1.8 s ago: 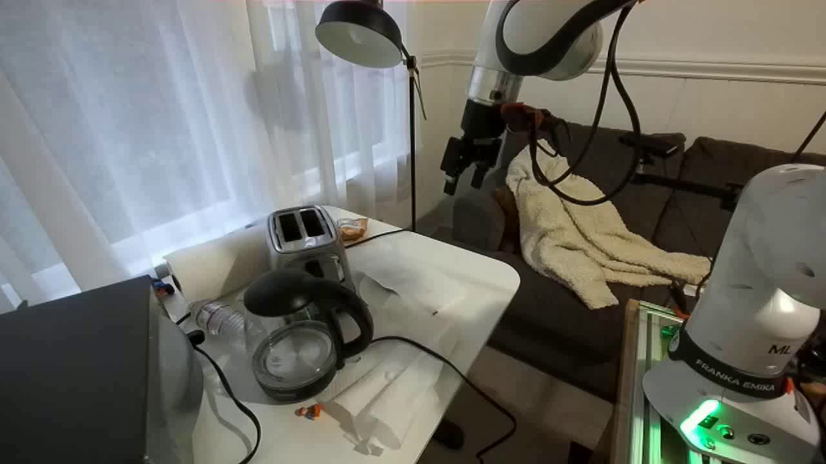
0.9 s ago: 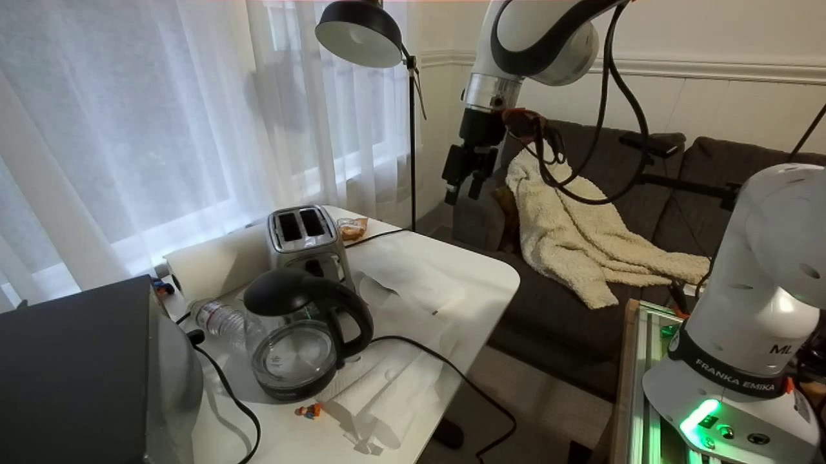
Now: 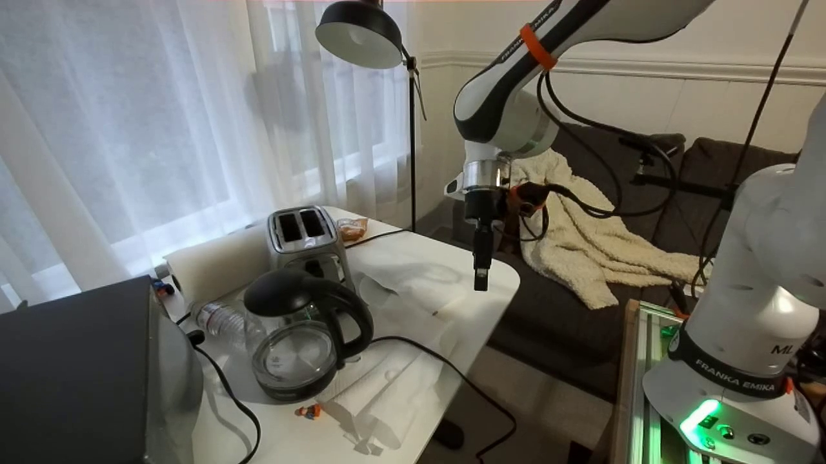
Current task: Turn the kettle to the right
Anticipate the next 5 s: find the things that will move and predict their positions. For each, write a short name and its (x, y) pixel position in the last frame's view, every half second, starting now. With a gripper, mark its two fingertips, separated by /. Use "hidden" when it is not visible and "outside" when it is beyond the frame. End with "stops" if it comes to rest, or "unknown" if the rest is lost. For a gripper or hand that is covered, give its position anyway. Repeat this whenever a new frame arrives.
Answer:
gripper: (482, 290)/(482, 290) (489, 315)/(489, 315) (490, 315)/(490, 315) (454, 325)/(454, 325) (407, 323)/(407, 323) (393, 341)/(393, 341) (392, 340)/(392, 340) (385, 354)/(385, 354) (367, 350)/(367, 350) (361, 353)/(361, 353) (362, 359)/(361, 359)

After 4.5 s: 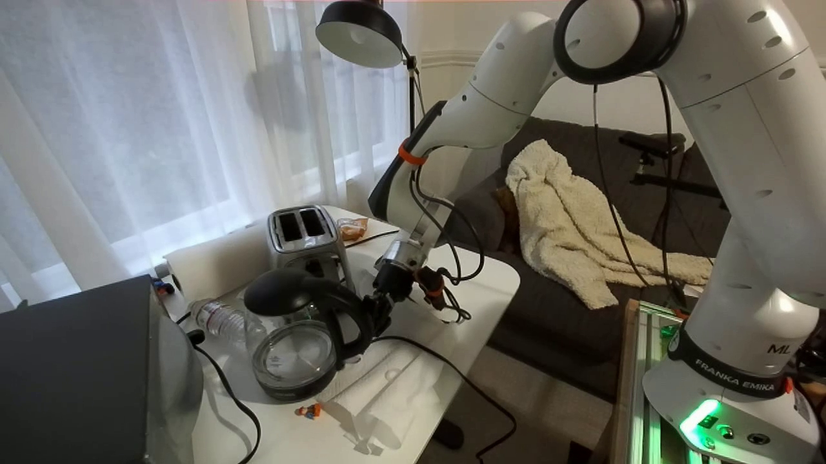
gripper: (361, 353)/(361, 353) (362, 359)/(361, 359) (363, 362)/(362, 362) (363, 368)/(363, 368) (363, 367)/(363, 367) (365, 362)/(365, 362) (367, 369)/(367, 369) (360, 372)/(359, 372) (348, 375)/(348, 375) (351, 365)/(351, 365) (371, 324)/(371, 324)

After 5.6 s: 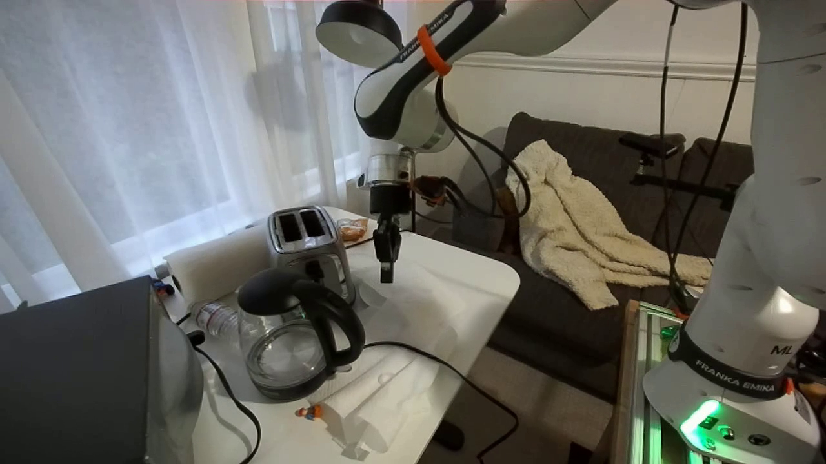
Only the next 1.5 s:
gripper: (389, 283)/(389, 283) (393, 259)/(393, 259) (398, 230)/(394, 236) (413, 192)/(401, 206)

